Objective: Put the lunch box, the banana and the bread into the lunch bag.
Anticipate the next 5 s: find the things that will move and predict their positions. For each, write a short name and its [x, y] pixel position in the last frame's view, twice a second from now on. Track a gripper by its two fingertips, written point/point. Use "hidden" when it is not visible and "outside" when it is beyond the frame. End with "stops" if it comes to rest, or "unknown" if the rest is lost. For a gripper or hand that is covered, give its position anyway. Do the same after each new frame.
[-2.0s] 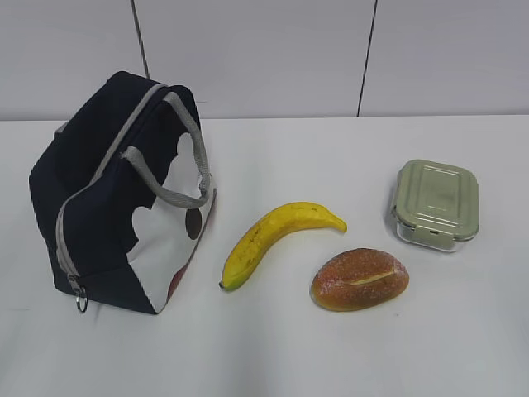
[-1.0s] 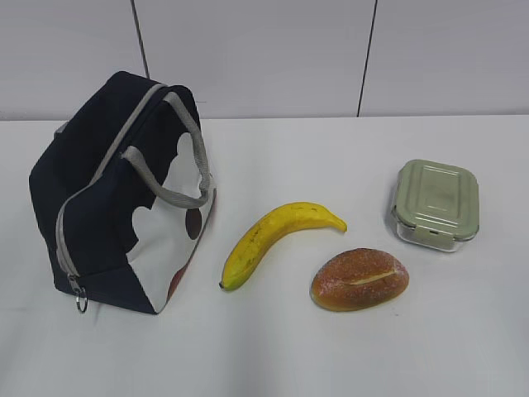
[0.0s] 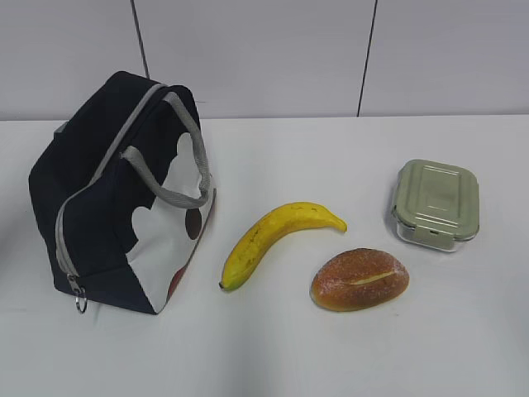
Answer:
robot's left gripper: outside [45, 91]/[81, 85] [79, 120]/[102, 116] [96, 120]/[96, 120] [109, 119]/[109, 119] [117, 116]/[117, 116] stops
robot's right gripper: outside outside outside outside outside outside outside outside outside [479, 160]/outside [451, 168]/[492, 180]

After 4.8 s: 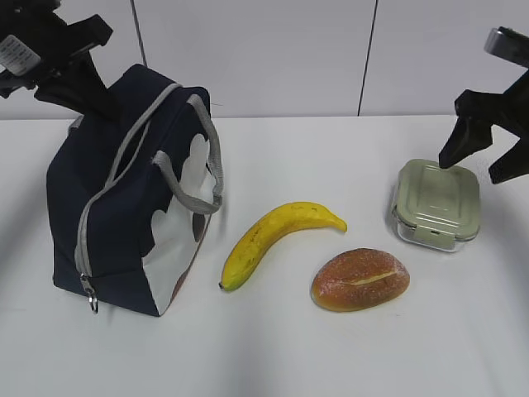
navy and white lunch bag: [132, 192] [132, 192] [132, 192] [132, 192] [132, 192] [132, 192] [132, 192] [134, 191] [143, 185] [149, 179] [149, 179]
lunch box with green lid: [436, 205] [436, 205] [436, 205] [436, 205] [432, 204] [430, 202] [430, 197] [425, 167] [377, 100] [270, 40] [194, 92]
robot's left gripper: [116, 117]/[116, 117] [117, 116]/[117, 116] [118, 116]/[118, 116] [118, 116]/[118, 116] [118, 116]/[118, 116] [118, 116]/[118, 116] [118, 116]/[118, 116] [119, 115]/[119, 115] [129, 103]/[129, 103] [132, 98]/[132, 98] [133, 98]/[133, 98]
robot's right gripper: [445, 167]/[490, 177] [479, 165]/[515, 181] [476, 190]/[502, 209] [453, 206]/[471, 226] [448, 208]/[461, 226] [448, 207]/[458, 222] [448, 204]/[457, 218] [453, 177]/[463, 193] [400, 104]/[410, 125] [294, 28]/[306, 58] [217, 72]/[237, 100]

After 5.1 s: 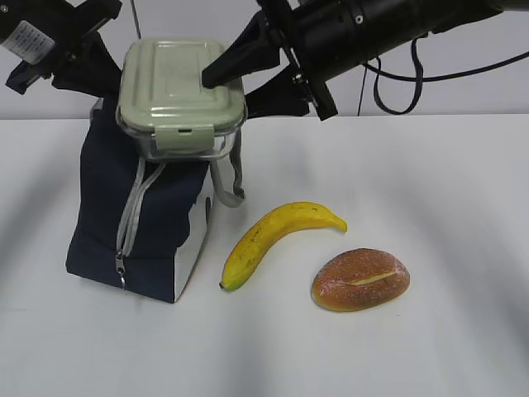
navy and white lunch bag: [149, 179] [151, 181] [155, 181] [155, 181] [154, 181] [154, 181] [153, 181] [152, 181] [143, 184] [137, 186] [136, 186]
lunch box with green lid: [182, 100] [202, 131] [194, 160] [172, 173] [168, 187] [163, 202] [161, 211] [160, 211] [151, 214] [145, 216] [145, 216]
robot's left gripper: [133, 98]/[133, 98] [134, 100]/[134, 100] [136, 101]/[136, 101] [137, 100]/[137, 100] [136, 99]/[136, 99] [134, 100]/[134, 100] [133, 101]/[133, 101] [133, 103]/[133, 103] [121, 112]/[121, 112] [116, 115]/[116, 115] [115, 115]/[115, 115]
robot's right gripper: [211, 84]/[232, 110] [235, 130]/[259, 147] [204, 152]/[231, 165] [165, 167]/[194, 178] [151, 192]/[180, 201] [150, 189]/[182, 197] [178, 125]/[212, 124] [233, 71]/[268, 64] [346, 154]/[379, 134] [318, 179]/[354, 168] [296, 212]/[332, 216]

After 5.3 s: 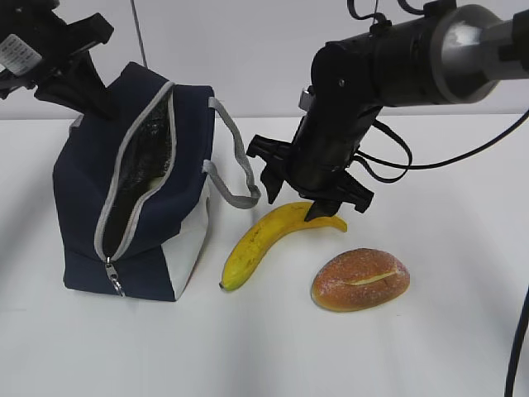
yellow banana: [275, 237] [275, 237] [274, 235] [269, 231] [282, 207] [310, 166] [307, 126] [237, 84] [205, 96] [187, 129] [166, 165]
robot's right gripper: [274, 205]/[306, 218] [258, 208]/[288, 227] [251, 218]/[278, 239] [246, 217]/[271, 238] [248, 219]/[268, 233] [283, 202]/[306, 209] [296, 105]/[322, 106] [213, 54]/[242, 64] [140, 93]/[170, 104] [164, 157]/[191, 165] [142, 137]/[171, 151]

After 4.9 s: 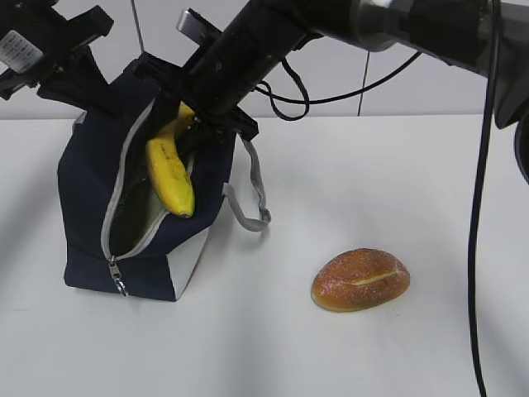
yellow banana: [172, 157] [153, 181] stops
brown bread roll: [360, 280] [360, 280] [360, 280] [360, 280] [360, 280] [360, 280] [360, 280] [359, 279] [358, 279] [357, 277] [344, 248]
robot's right gripper: [145, 141]/[172, 153] [133, 135]/[176, 153] [171, 108]/[214, 117] [271, 112]/[317, 105] [378, 265]/[432, 253] [345, 253]/[399, 270] [347, 256]/[395, 289] [339, 259]/[380, 295] [334, 267]/[372, 303] [340, 267]/[368, 291] [326, 241]/[356, 256]

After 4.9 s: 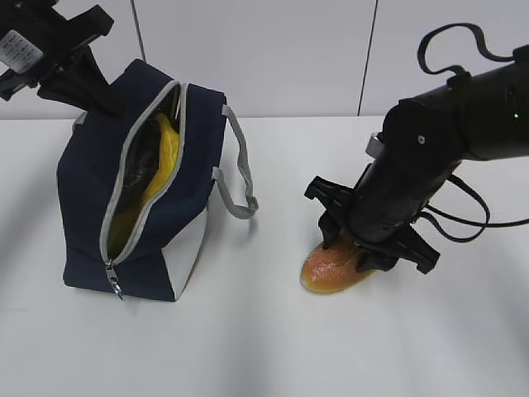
brown bread roll: [344, 260] [343, 210] [287, 140] [227, 155] [170, 187] [161, 195] [163, 198] stops
robot's left gripper: [120, 113]/[120, 113] [120, 113]/[120, 113] [126, 108]/[126, 108] [130, 105]/[130, 105] stops
robot's right gripper: [329, 251]/[358, 268] [329, 209]/[362, 212] [289, 123]/[321, 121] [183, 115]/[213, 117] [156, 148]/[203, 148] [187, 128]/[225, 120] [231, 120]/[269, 119] [213, 139]/[240, 148] [213, 145]/[224, 149] [219, 151]/[241, 158] [218, 148]/[247, 157]

